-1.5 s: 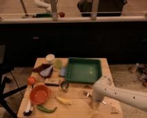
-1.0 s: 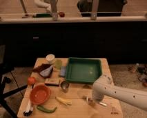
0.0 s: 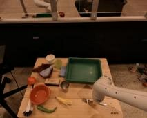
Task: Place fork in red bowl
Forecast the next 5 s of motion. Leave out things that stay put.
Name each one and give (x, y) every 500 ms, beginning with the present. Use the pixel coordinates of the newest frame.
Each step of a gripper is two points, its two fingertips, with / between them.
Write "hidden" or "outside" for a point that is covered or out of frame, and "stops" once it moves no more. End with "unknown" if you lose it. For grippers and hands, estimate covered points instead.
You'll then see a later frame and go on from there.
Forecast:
metal fork: (95, 102) (93, 100) (91, 99) (89, 97) (86, 95) (84, 93) (82, 91) (80, 89) (76, 89) (72, 89) (68, 89)
robot's right gripper: (94, 103)/(94, 102) (94, 102)/(94, 101) (94, 101)/(94, 100) (94, 101)/(94, 100) (95, 97)/(95, 96) (92, 95)/(92, 92) (87, 92)/(87, 90) (81, 90)/(81, 89) (76, 90)/(76, 89) (71, 91)/(70, 90) (65, 93)/(64, 91)

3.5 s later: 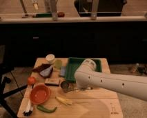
metal fork: (80, 89) (76, 89) (72, 89) (68, 89) (64, 89) (60, 89) (55, 89) (51, 89) (47, 88) (43, 88) (39, 88)
robot's right gripper: (81, 90)/(81, 89) (76, 90)/(76, 89) (71, 91)/(70, 90) (65, 93)/(64, 91) (60, 93)/(59, 91) (56, 93)/(55, 91) (52, 93)/(51, 92) (47, 93)/(47, 91) (44, 92)/(43, 91) (41, 92)/(41, 90) (41, 90)/(40, 88)

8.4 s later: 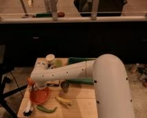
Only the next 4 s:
metal fork: (41, 87) (41, 87) (40, 87) (39, 88) (39, 89) (39, 90) (39, 91) (39, 90) (40, 91)
robot's right gripper: (42, 89)/(42, 88) (43, 88)/(42, 86) (42, 88)/(42, 87) (41, 89)/(41, 88) (41, 90)/(40, 90) (40, 91)/(40, 91) (40, 92)/(39, 92) (40, 94)/(39, 89) (41, 96)/(39, 87)

